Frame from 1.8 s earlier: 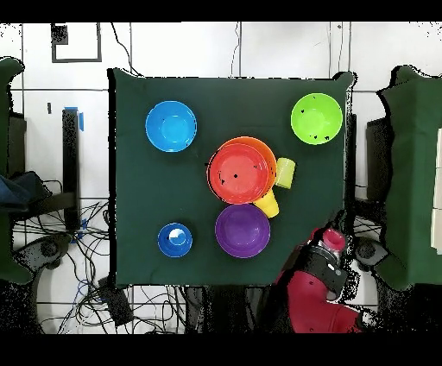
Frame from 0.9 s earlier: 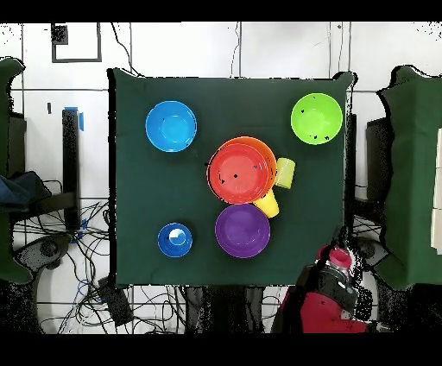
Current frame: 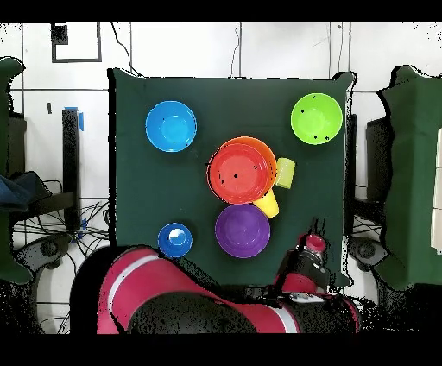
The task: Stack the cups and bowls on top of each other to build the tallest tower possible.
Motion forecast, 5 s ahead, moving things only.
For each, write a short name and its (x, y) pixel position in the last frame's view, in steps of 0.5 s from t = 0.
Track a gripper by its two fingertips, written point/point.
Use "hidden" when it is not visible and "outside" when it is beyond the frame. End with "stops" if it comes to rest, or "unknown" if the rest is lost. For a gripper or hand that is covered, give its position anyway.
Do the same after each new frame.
gripper: (310, 228)/(315, 220) (299, 231)/(304, 224) (293, 237)/(297, 229) (294, 236)/(297, 229) (291, 228)/(294, 221) (288, 232)/(291, 226) (287, 237)/(289, 230) (286, 235)/(289, 228) (286, 233)/(289, 226) (286, 231)/(289, 225) (286, 228)/(289, 222)

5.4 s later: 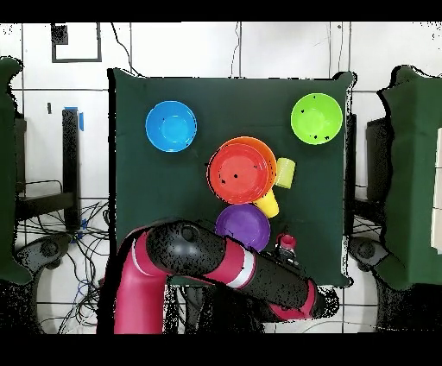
gripper: (287, 226)/(289, 220) (288, 222)/(290, 216) (287, 217)/(288, 210) (283, 212)/(284, 205) (283, 211)/(282, 203) (284, 210)/(283, 202) (289, 204)/(291, 197) (290, 203)/(292, 197) (289, 204)/(291, 198) (283, 207)/(287, 200) (279, 207)/(284, 200)

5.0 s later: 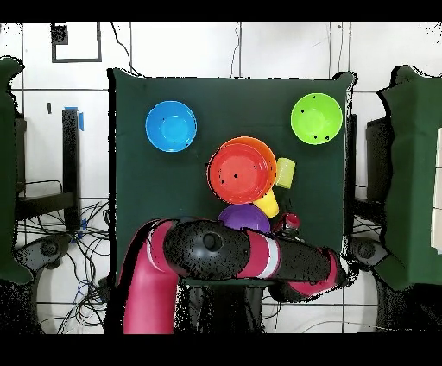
red bowl: (238, 173) (236, 173) (227, 169) stops
orange bowl: (244, 169) (242, 169) (235, 166) stops
gripper: (279, 207)/(284, 200) (279, 203)/(284, 197) (277, 197)/(282, 191) (275, 189)/(280, 183) (276, 188)/(281, 181) (276, 187)/(281, 181) (276, 187)/(281, 181) (277, 180)/(282, 174) (275, 178)/(280, 172) stops

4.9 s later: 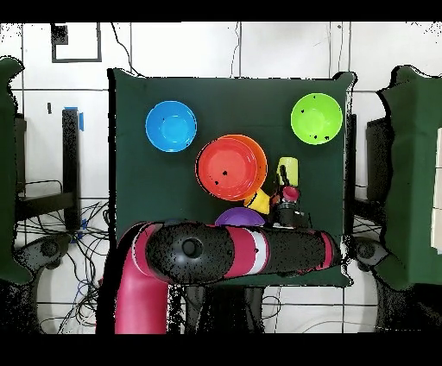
gripper: (277, 174)/(282, 168) (278, 178)/(283, 172) (284, 183)/(289, 177) (282, 194)/(287, 188) (276, 201)/(281, 195) (276, 203)/(281, 197) (279, 202)/(283, 196) (280, 201)/(284, 195) (280, 200)/(284, 194) (280, 199)/(284, 193) (282, 195)/(286, 189)

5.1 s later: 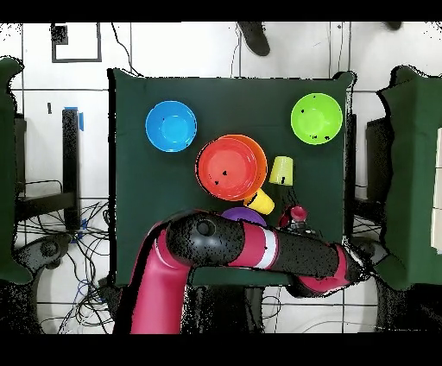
light green cup: (282, 171) (282, 171) (282, 170) (282, 168) (282, 167) (283, 167) (283, 165) (283, 162) (282, 159) stops
gripper: (282, 194)/(286, 188) (283, 188)/(287, 183) (282, 183)/(287, 177) (282, 178)/(287, 172) (281, 177)/(285, 171) (280, 179)/(285, 174) (282, 176)/(287, 171) (282, 172)/(287, 167) (281, 169)/(285, 164) (281, 169)/(285, 164) (284, 162)/(284, 162)

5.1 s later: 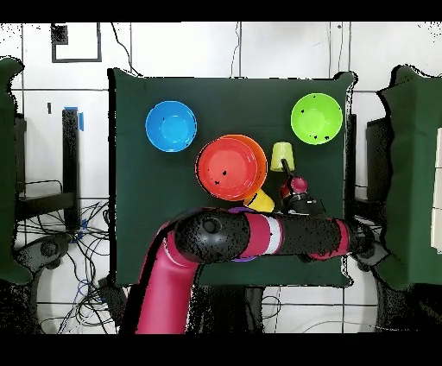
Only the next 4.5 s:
light green cup: (282, 157) (280, 156) (277, 155) (277, 155) (282, 158) (286, 161) (286, 163) (286, 167) (290, 171) (297, 181)
gripper: (283, 162)/(283, 162) (277, 161)/(277, 161) (271, 161)/(271, 161) (272, 159)/(272, 159) (281, 162)/(281, 162) (281, 165)/(281, 165) (278, 169)/(278, 169) (277, 171)/(277, 171) (281, 176)/(281, 176) (288, 188)/(288, 188)

